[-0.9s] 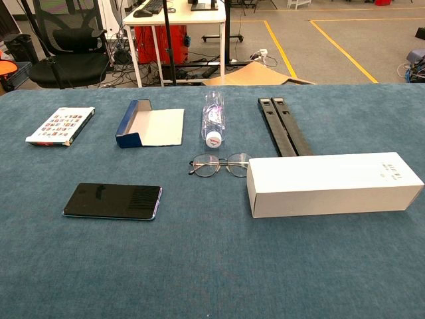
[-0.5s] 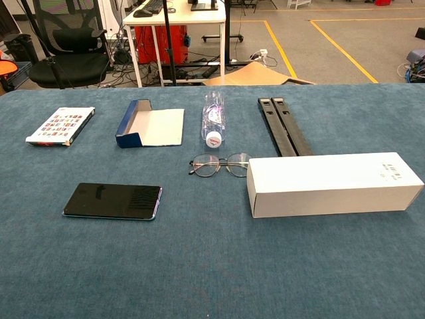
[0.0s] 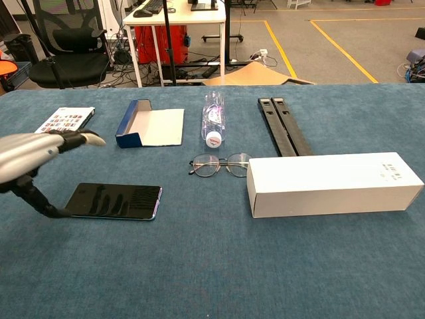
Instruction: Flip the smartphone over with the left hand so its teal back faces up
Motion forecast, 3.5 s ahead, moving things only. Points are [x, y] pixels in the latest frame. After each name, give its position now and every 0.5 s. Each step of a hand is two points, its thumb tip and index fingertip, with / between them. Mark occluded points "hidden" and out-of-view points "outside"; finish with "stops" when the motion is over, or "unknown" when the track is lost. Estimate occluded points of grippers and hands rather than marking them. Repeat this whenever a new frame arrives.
teal-backed smartphone: [113, 201] [113, 201] [114, 201] [111, 201] [106, 205] [98, 206] [106, 197] [109, 194]
left robot hand: [70, 213]/[105, 144] [106, 223]/[135, 161] [116, 221]/[141, 167] [113, 219]/[139, 180] [103, 219]/[131, 194] [89, 209]/[121, 202] [112, 173]/[139, 145] outside

